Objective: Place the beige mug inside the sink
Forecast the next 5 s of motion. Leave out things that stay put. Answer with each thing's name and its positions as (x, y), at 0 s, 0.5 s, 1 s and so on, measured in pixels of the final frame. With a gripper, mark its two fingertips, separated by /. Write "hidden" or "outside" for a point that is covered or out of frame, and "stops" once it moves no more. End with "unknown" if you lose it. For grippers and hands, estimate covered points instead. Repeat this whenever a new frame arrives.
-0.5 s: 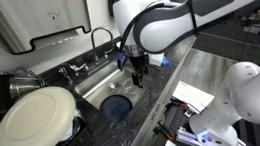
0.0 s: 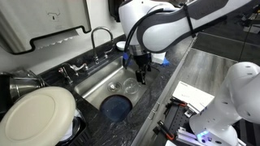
gripper: (148, 71)/(144, 83) (150, 63)/(148, 74) (157, 63)/(158, 72) (156, 63)/(157, 72) (158, 58)/(160, 66) (156, 53)/(158, 61) (157, 54)/(160, 62) (157, 54)/(161, 62) (155, 55)/(158, 62) (155, 57)/(157, 61) (156, 59)/(156, 59)

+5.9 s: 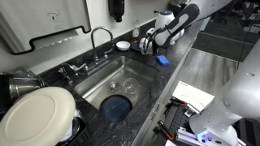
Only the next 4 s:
beige mug: (147, 47) (137, 51) (132, 56) (131, 66) (131, 75) stops
gripper: (153, 54)/(153, 55) (145, 56)/(146, 57) (137, 62)/(137, 63) (136, 74)/(136, 75) (136, 81)/(136, 82) (135, 84)/(135, 86) (137, 78)/(137, 84) (139, 71)/(139, 79) (143, 68)/(145, 76)

